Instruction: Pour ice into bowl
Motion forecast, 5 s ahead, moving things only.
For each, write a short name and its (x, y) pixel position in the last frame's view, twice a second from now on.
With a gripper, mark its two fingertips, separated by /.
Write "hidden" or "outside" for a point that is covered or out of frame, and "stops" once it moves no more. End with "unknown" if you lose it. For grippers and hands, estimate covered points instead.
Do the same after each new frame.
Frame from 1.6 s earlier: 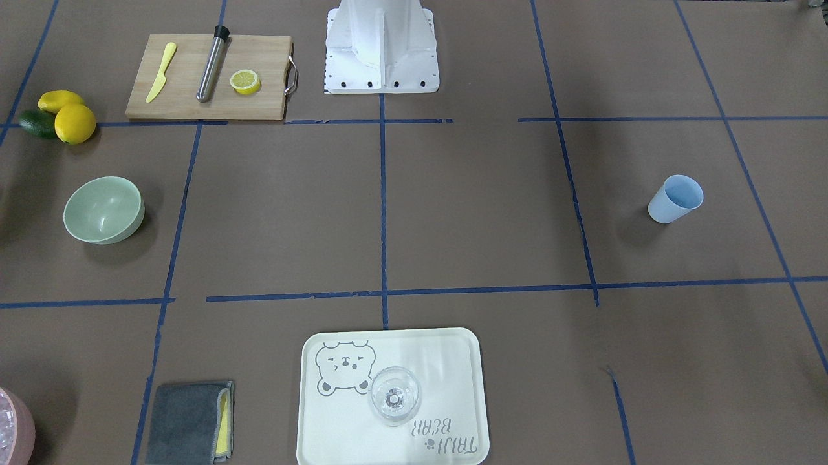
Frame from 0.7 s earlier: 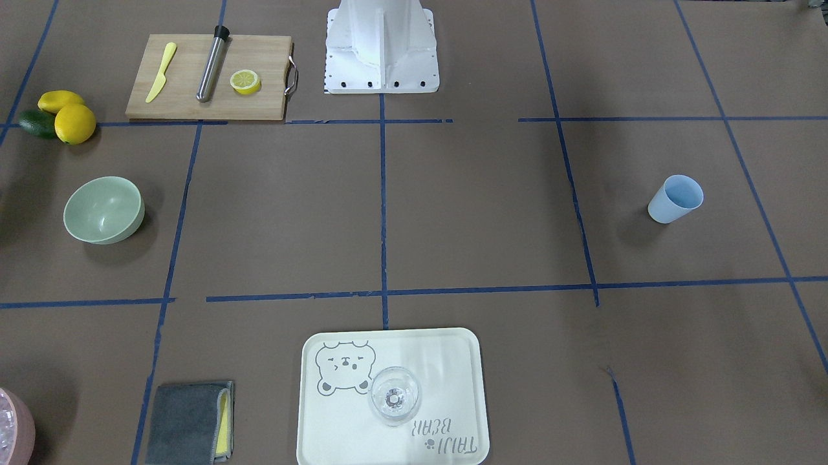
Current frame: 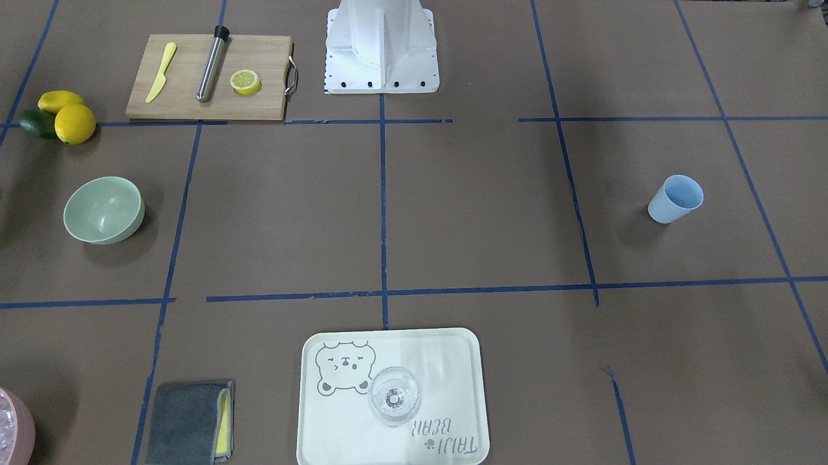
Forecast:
pale green bowl: (103, 211) (103, 211) (103, 211) (103, 211) (103, 211) (103, 211) (107, 210) (110, 209) (143, 206) (240, 200) (335, 194)
robot's right gripper: outside outside outside (29, 198)/outside (81, 200)/(40, 206) (94, 206)/(56, 211) (92, 212)/(57, 215) (91, 215)/(75, 217) (93, 215)/(91, 215) (176, 212)/(174, 212) (316, 194)/(314, 194)

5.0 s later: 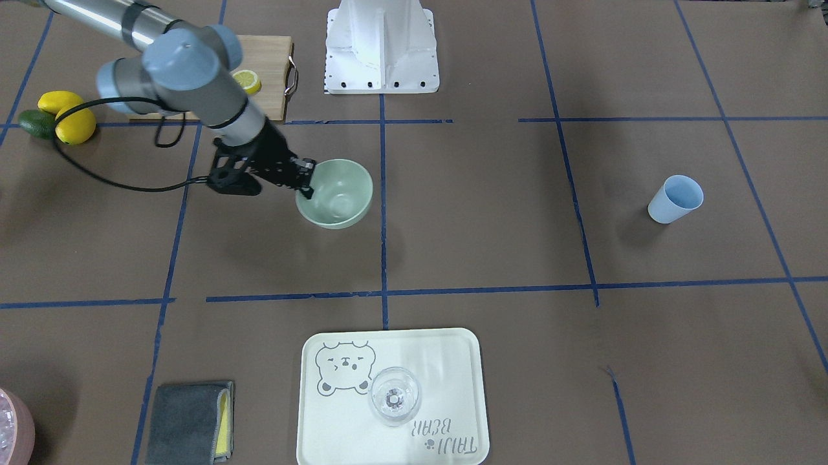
pale green bowl: (334, 194) (361, 193) (388, 191) (416, 190) stops
robot's left gripper: outside outside outside outside outside/(809, 161) (810, 185)/(761, 168) (788, 180)/(743, 170) (731, 178)/(688, 173) (714, 169)/(672, 164) (703, 165)/(661, 162) (692, 172)/(652, 171)
robot's right gripper: (311, 195)/(310, 195) (393, 181)/(391, 180) (393, 182)/(391, 182) (398, 184)/(385, 182) (378, 172)/(338, 167) (328, 178)/(287, 173) (321, 181)/(280, 176) stops

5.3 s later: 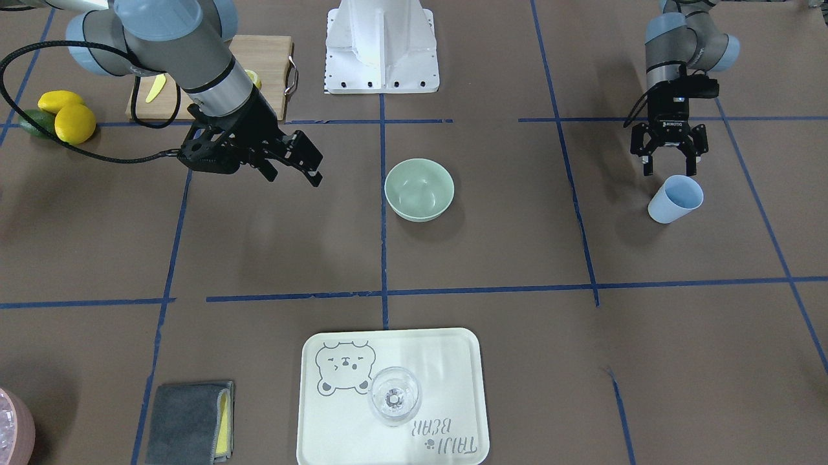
light blue cup: (675, 199) (675, 199) (675, 199) (675, 199) (675, 200) (675, 201) (677, 204) (680, 208) (668, 202) (654, 196) (626, 186)
robot's left gripper: (690, 177)/(650, 176) (682, 184)/(642, 184) (676, 189)/(636, 190) (683, 193)/(643, 195) (690, 200)/(650, 203) (685, 210)/(645, 213) (690, 217)/(649, 221) (693, 223)/(654, 228) (692, 228)/(663, 232) (686, 223)/(654, 224) (636, 215)/(599, 211)

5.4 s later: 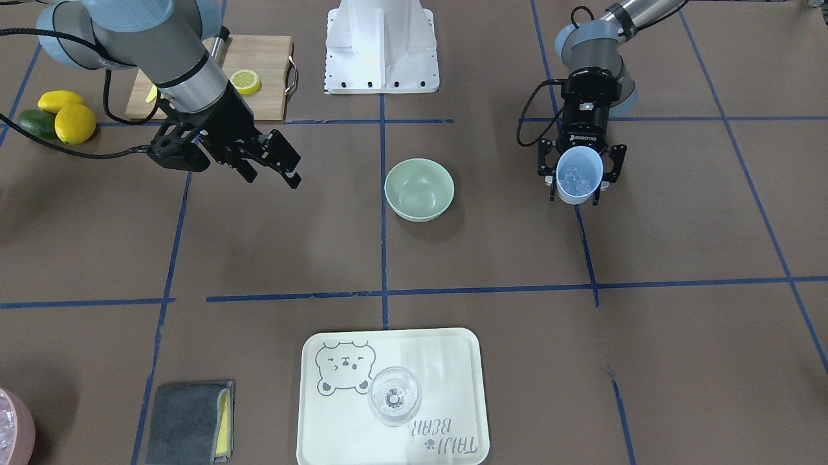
light blue cup: (578, 174) (533, 170) (487, 166) (466, 165) (456, 165) (448, 163) (445, 164) (445, 161) (452, 158) (475, 159) (513, 164)
ice cubes: (577, 180) hidden hidden hidden hidden hidden (417, 196) stops
robot's left gripper: (595, 205)/(556, 201) (532, 195)/(497, 191) (495, 188)/(469, 187) (480, 188)/(465, 190) (462, 183)/(458, 184) (453, 182)/(458, 183) (449, 183)/(458, 182) (449, 181)/(458, 181) (458, 175)/(454, 177) (490, 176)/(467, 179) (522, 179)/(489, 182)
robot's right gripper: (297, 185)/(257, 180) (277, 189)/(237, 182) (269, 190)/(230, 183) stops

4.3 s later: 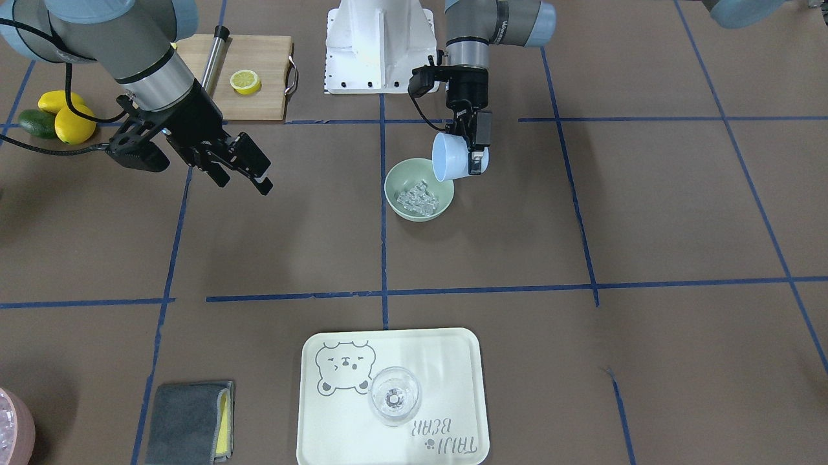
light blue cup: (458, 156) (495, 161) (533, 167) (580, 172) (629, 179) (665, 183) (683, 186) (691, 189) (690, 194) (688, 198) (685, 199)
robot's left gripper: (475, 176)/(461, 178) (506, 177)/(476, 179) (548, 183)/(515, 186) (594, 187)/(562, 193) (645, 195)/(614, 202) (684, 201)/(655, 205) (697, 205)/(668, 209) (706, 208)/(677, 213) (701, 215)/(672, 219) (696, 219)/(667, 224) (696, 218)/(665, 223)

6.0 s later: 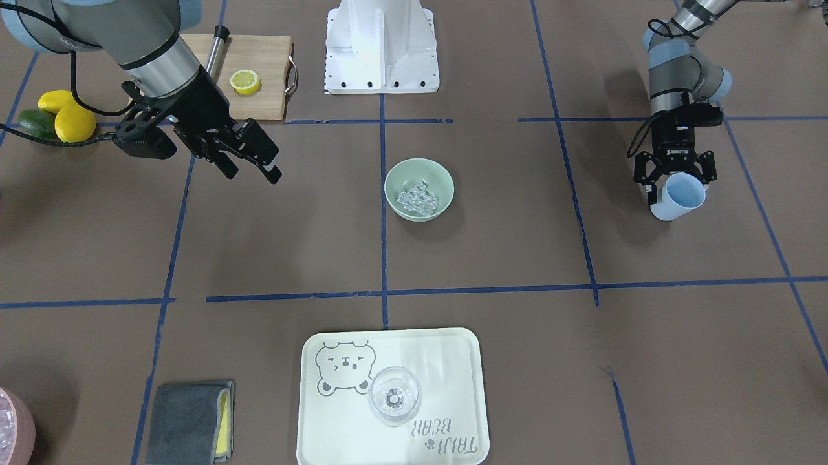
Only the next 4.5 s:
robot's left gripper: (698, 205)/(654, 205) (691, 198)/(649, 194) (685, 181)/(643, 173) (695, 158)/(654, 147) (731, 151)/(688, 140) (779, 172)/(731, 162) outside/(787, 198) outside/(818, 189) outside/(820, 180) outside/(820, 180)
robot's right gripper: (277, 181)/(237, 177) (280, 176)/(239, 172) (279, 177)/(239, 174) (281, 177)/(241, 173) (300, 166)/(259, 163) (342, 144)/(300, 145) (381, 146)/(339, 146) (405, 178)/(364, 173) (406, 192)/(365, 185) (404, 193)/(375, 188)

